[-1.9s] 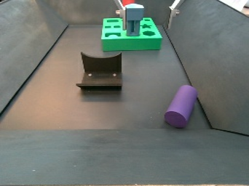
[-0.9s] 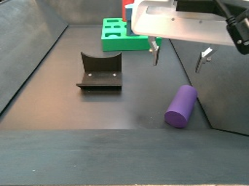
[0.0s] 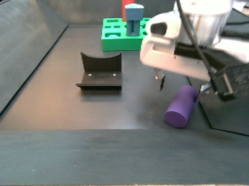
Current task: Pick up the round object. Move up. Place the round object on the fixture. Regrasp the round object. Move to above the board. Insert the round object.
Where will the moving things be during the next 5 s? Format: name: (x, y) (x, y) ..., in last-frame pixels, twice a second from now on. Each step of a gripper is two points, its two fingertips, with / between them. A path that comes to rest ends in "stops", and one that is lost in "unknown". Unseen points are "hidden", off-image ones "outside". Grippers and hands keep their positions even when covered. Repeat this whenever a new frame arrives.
purple cylinder: (181, 106) (176, 104) (175, 103) (176, 99) (177, 93) (181, 79) (187, 61) (196, 36) (182, 36) (164, 36) (143, 32)
gripper: (162, 90)/(194, 100) (167, 99)/(186, 106) (169, 99)/(183, 103) (169, 99)/(183, 104) (170, 91)/(185, 96) (173, 77)/(189, 82) (178, 60)/(196, 65) (185, 40)/(205, 44) (165, 39)/(183, 41) (150, 39)/(166, 39) (134, 38)/(149, 38)

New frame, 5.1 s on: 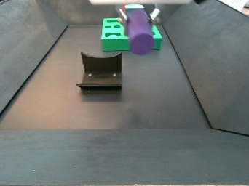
purple cylinder: (139, 31) (125, 20) (117, 31) (110, 41) (102, 52) (101, 57) (100, 62) (100, 64) stops
gripper: (130, 35)/(146, 35) (114, 20)/(129, 21) (102, 17)/(117, 17) (92, 21)/(107, 21) (94, 46)/(107, 45) (94, 60)/(106, 60) (88, 60)/(111, 60) (82, 46)/(112, 46) (78, 25)/(111, 26) (81, 5)/(113, 4) (81, 6)/(113, 4)

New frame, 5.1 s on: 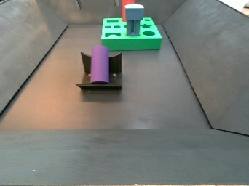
purple cylinder: (100, 64) (100, 64) (100, 64) (100, 64) (100, 64) (100, 64) (99, 63) (96, 54) (94, 45) (89, 30) (84, 6)
gripper: (81, 7)/(113, 4) (81, 8)/(114, 5) (81, 7)/(115, 5) (81, 6)/(116, 4) (81, 6)/(116, 3) (86, 31)/(118, 28) (88, 52)/(118, 49) (94, 63)/(111, 61) (90, 50)/(104, 49) (83, 29)/(98, 29) (78, 3)/(94, 4)

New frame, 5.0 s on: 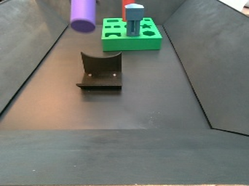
purple cylinder: (84, 6) (82, 0) hidden hidden hidden hidden hidden hidden (131, 1) (131, 9) (130, 15)
gripper: (78, 3)/(94, 4) outside outside outside outside outside outside outside outside (126, 7)/(135, 7) (126, 9)/(134, 9)

